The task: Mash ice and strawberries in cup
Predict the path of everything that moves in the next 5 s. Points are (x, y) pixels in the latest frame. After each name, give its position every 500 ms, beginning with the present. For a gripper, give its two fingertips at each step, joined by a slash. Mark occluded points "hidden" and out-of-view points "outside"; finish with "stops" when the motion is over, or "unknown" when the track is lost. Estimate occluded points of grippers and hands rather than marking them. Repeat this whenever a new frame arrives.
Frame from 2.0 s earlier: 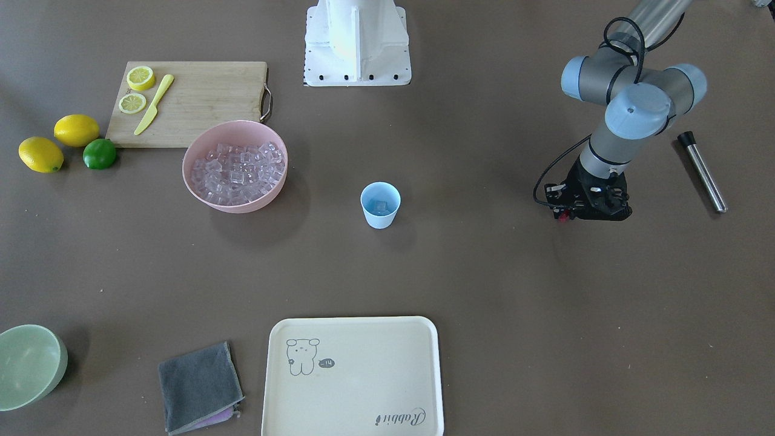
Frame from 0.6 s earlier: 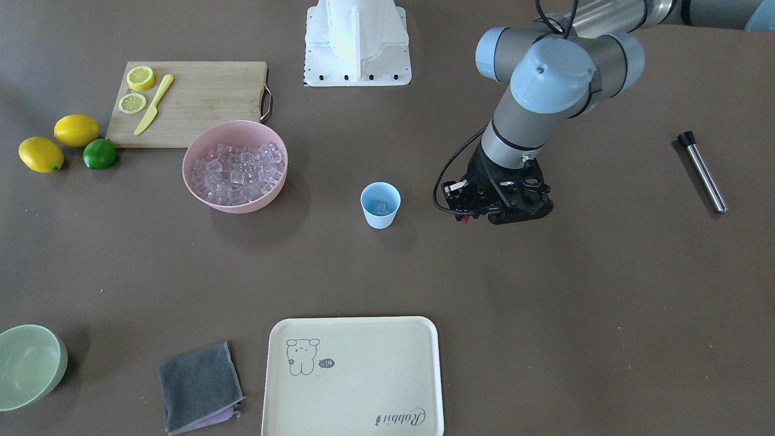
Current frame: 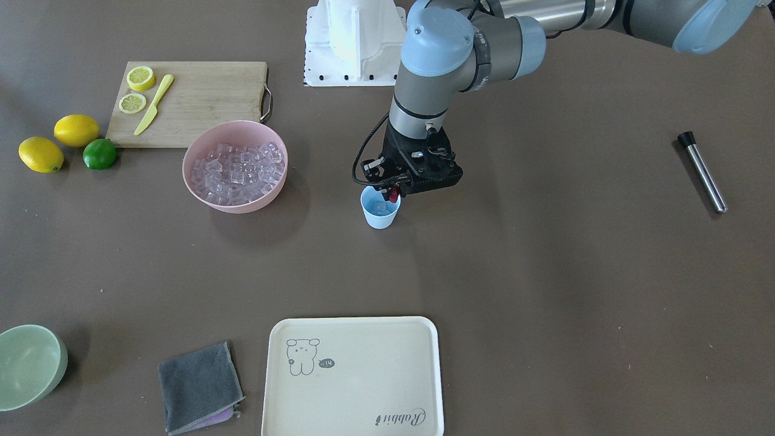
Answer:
red strawberry: (392, 194) (387, 199) (382, 203) stops
robot's left gripper: (400, 194)/(387, 196) (391, 194)/(377, 197) (420, 193)/(380, 200) (541, 206)/(498, 212) (673, 217)/(631, 221) (750, 202)/(709, 206) (754, 189)/(718, 193) (746, 187)/(714, 191) (728, 183)/(698, 185) (720, 181)/(696, 183) (707, 182)/(689, 182)

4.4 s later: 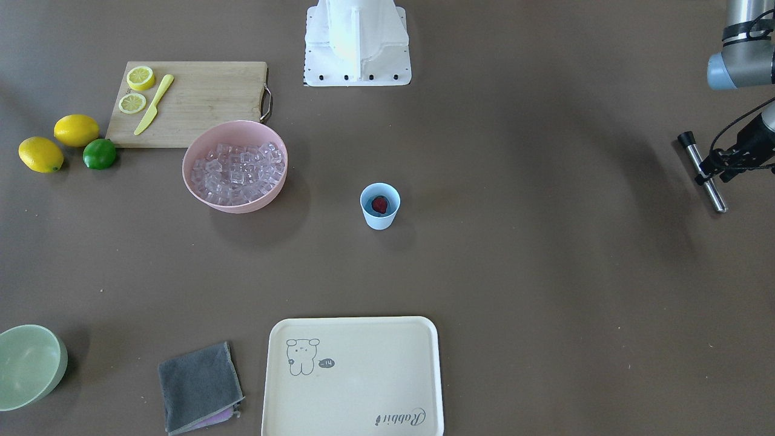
steel muddler with black tip: (702, 172) (698, 173) (694, 175) (671, 188) (624, 218) (569, 240) (468, 217) (407, 197) (394, 192) (383, 189) (383, 196)
robot's left gripper: (721, 181)/(698, 183) (709, 181)/(689, 182) (699, 183)/(689, 182) (706, 192)/(695, 189) (689, 228)/(677, 223) (568, 256)/(555, 250) (463, 227)/(449, 220) (409, 196)/(394, 186) (381, 175)/(369, 163) (385, 195)/(374, 183) (384, 203)/(373, 190)

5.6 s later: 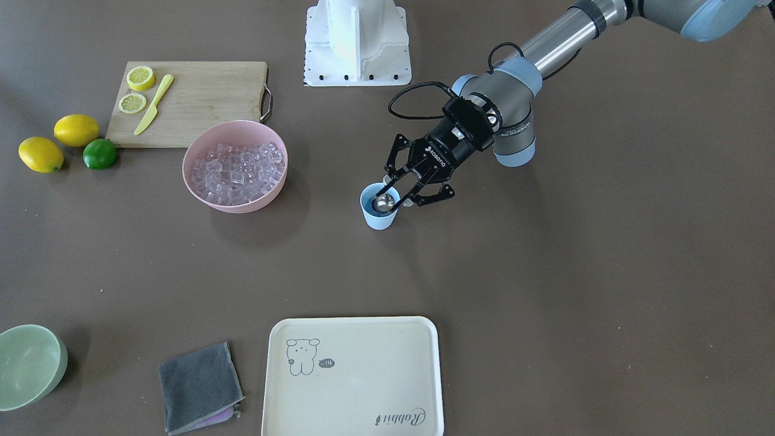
steel muddler with black tip: (383, 203) (381, 200) (380, 197) (391, 204) (408, 214) (519, 219) (614, 197) (671, 181) (680, 179) (689, 178) (693, 177)
robot's left gripper: (383, 210)/(372, 198) (375, 200)/(364, 188) (381, 204)/(370, 192) (380, 206)/(370, 195) (410, 222)/(398, 209) (519, 231)/(508, 222) (638, 210)/(629, 207) (687, 185)/(678, 183) (705, 177)/(696, 176) (714, 185)/(692, 182) (739, 189)/(707, 185)

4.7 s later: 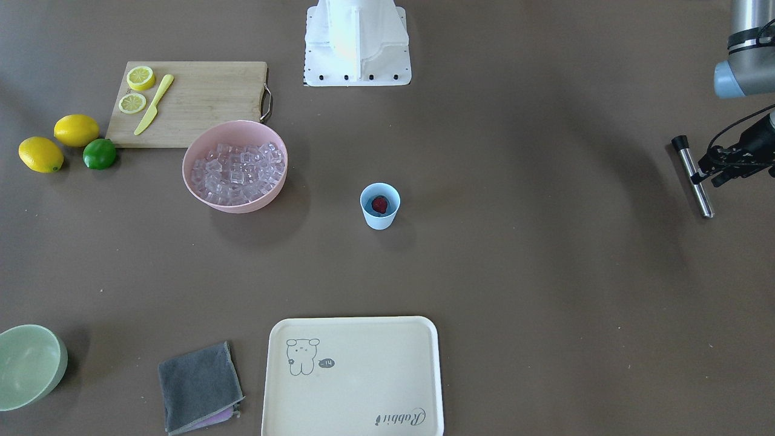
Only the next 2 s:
robot's left gripper: (720, 187)/(691, 182) (761, 190)/(730, 186) outside outside outside

